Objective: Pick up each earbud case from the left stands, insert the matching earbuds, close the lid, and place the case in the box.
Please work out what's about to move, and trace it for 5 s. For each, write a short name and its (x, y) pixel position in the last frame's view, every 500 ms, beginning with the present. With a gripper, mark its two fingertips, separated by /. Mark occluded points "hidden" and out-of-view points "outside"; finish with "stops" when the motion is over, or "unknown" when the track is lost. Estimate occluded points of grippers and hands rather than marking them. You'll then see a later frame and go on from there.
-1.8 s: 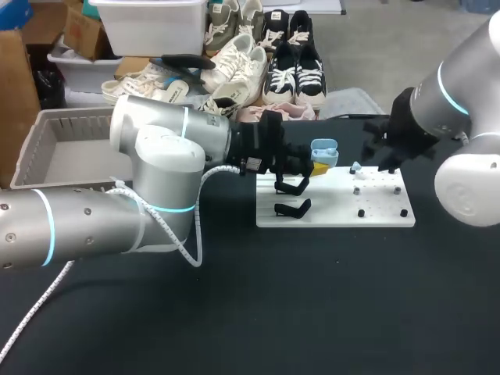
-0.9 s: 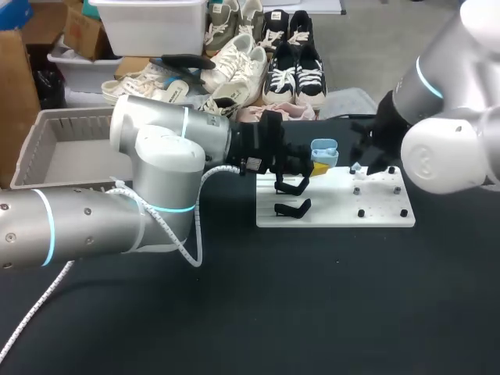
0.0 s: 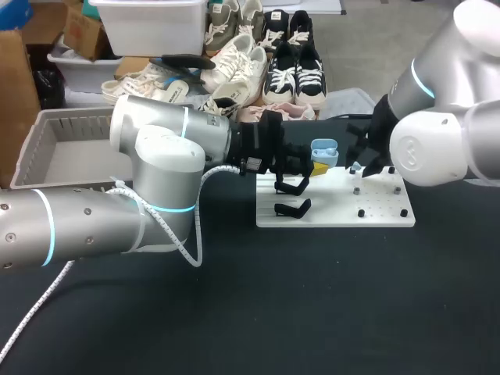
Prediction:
light blue earbud: (355, 167) (355, 167) (355, 167) (355, 167) (355, 167) (355, 167) (352, 151) (349, 134) (345, 123) (337, 131) (330, 140)
robot's right gripper: (349, 167)/(363, 174) (348, 169)/(361, 175) (348, 169)/(360, 174) (349, 168)/(359, 174) (350, 169)/(358, 173) (352, 168)/(358, 172) (356, 158)/(362, 161) (356, 130)/(363, 133) (336, 119)/(344, 118) (316, 128)/(324, 127) (321, 139)/(327, 138)

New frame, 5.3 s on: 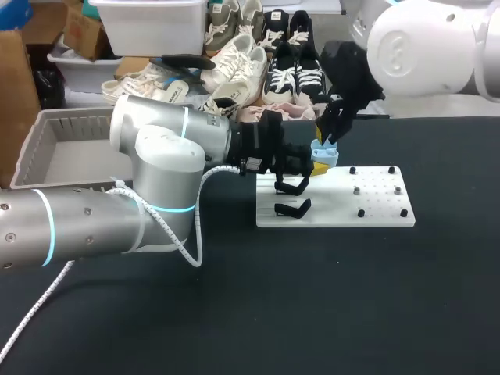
robot's right gripper: (323, 141)/(329, 141) (319, 148)/(325, 147) (320, 148)/(326, 147) (319, 150)/(325, 149) (317, 148)/(324, 147) (316, 150)/(323, 149) (316, 150)/(323, 149) (316, 151)/(323, 150) stops

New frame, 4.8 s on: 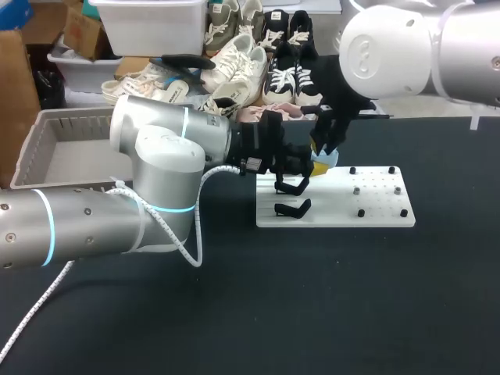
robot's right gripper: (319, 152)/(325, 151) (319, 153)/(326, 152) (317, 152)/(324, 152) (317, 153)/(323, 152) (317, 154)/(323, 153) (314, 154)/(325, 153) (314, 151)/(325, 149) (321, 136)/(333, 134) (327, 134)/(339, 133) (324, 137)/(335, 137) (325, 141)/(337, 141)

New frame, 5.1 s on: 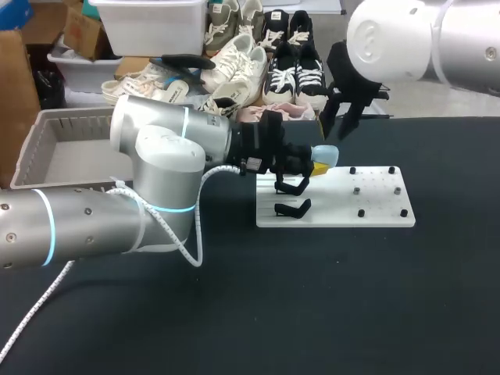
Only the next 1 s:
light blue earbud case: (325, 156) (295, 130) (202, 124)
robot's left gripper: (325, 159)/(326, 168) (294, 131)/(296, 141) (198, 126)/(203, 135)
robot's right gripper: (326, 136)/(339, 136) (357, 130)/(372, 133) (362, 145)/(377, 149)

